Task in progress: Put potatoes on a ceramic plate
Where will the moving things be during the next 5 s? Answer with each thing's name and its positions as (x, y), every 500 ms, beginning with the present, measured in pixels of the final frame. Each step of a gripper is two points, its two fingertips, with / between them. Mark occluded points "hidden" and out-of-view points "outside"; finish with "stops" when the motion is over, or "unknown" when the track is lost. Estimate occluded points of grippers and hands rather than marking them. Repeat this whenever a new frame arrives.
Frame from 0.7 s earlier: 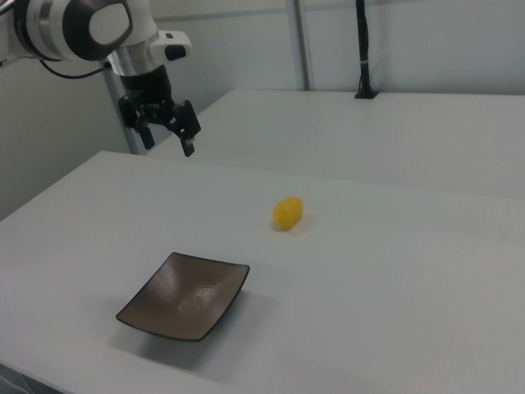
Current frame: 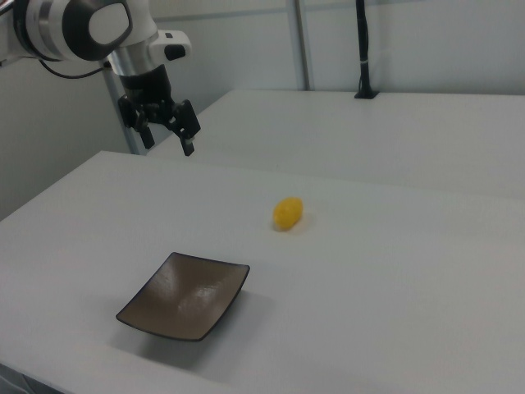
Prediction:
gripper: (189, 153)/(153, 147) (196, 157)/(160, 151) (218, 146)/(183, 141) (251, 135)/(219, 128) (278, 152)/(248, 145) (298, 174)/(270, 165) (304, 192)/(276, 183) (308, 206)/(281, 198) (308, 214)/(281, 206) (303, 216)/(285, 210) (303, 208)/(284, 203)

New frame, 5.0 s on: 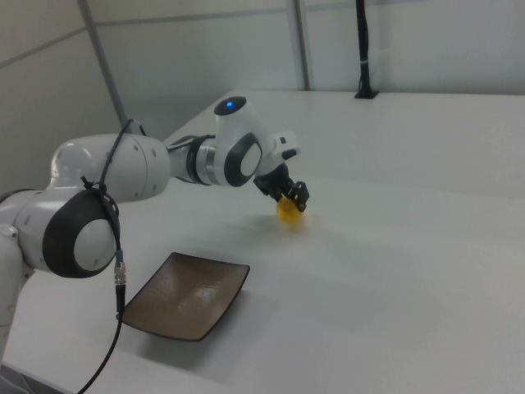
yellow potato: (290, 208) (255, 197) (220, 186) (188, 183) (174, 230) (174, 261) (178, 286) (178, 293) (180, 297) stops
gripper: (303, 209)/(284, 205) (293, 182)/(274, 178) (243, 159)/(222, 155) (200, 187)/(178, 182) (187, 235)/(165, 229) (192, 271)/(171, 264) (195, 286)/(173, 281) (196, 288)/(172, 282) (199, 275)/(168, 267) (181, 195)/(150, 188) (171, 169)/(141, 157)

